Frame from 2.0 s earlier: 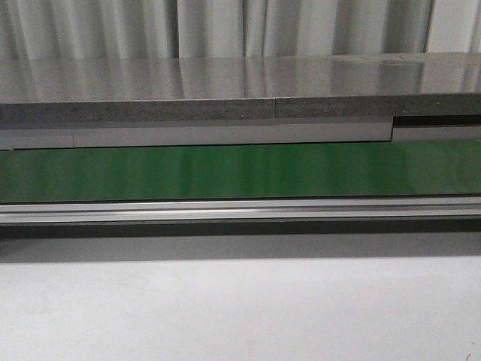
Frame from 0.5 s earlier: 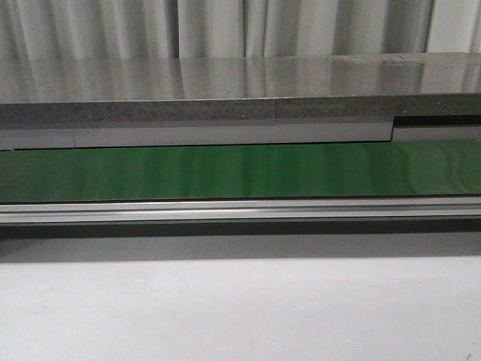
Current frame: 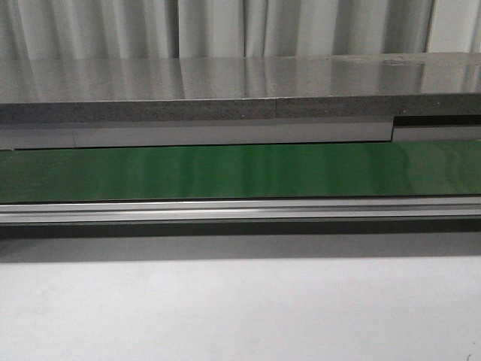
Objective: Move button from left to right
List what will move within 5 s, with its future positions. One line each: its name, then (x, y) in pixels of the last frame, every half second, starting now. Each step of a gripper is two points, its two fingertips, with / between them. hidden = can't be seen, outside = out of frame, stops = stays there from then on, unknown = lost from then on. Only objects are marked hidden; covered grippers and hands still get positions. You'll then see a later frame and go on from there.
black push button with yellow cap: hidden hidden hidden (7, 155) (20, 161) (39, 164) (66, 163) (95, 163) (124, 162) (151, 162) (180, 162)
robot's left gripper: outside outside outside outside/(29, 187) outside outside outside outside outside outside outside

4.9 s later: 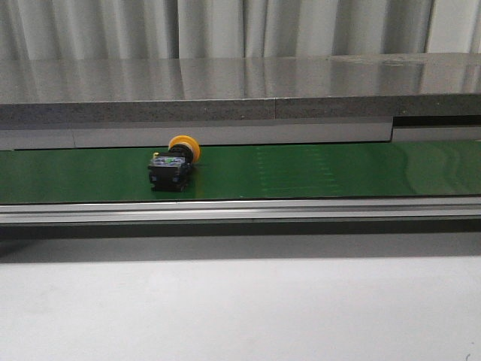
black push button with yellow cap: (174, 162) (204, 161) (239, 161) (271, 160) (300, 160) (332, 159) (367, 158) (404, 158) (428, 157) hidden hidden
robot's right gripper: outside outside outside outside outside outside (436, 95)/outside (403, 129)/(465, 133) (401, 177)/(455, 178) (418, 159)/(456, 157) outside

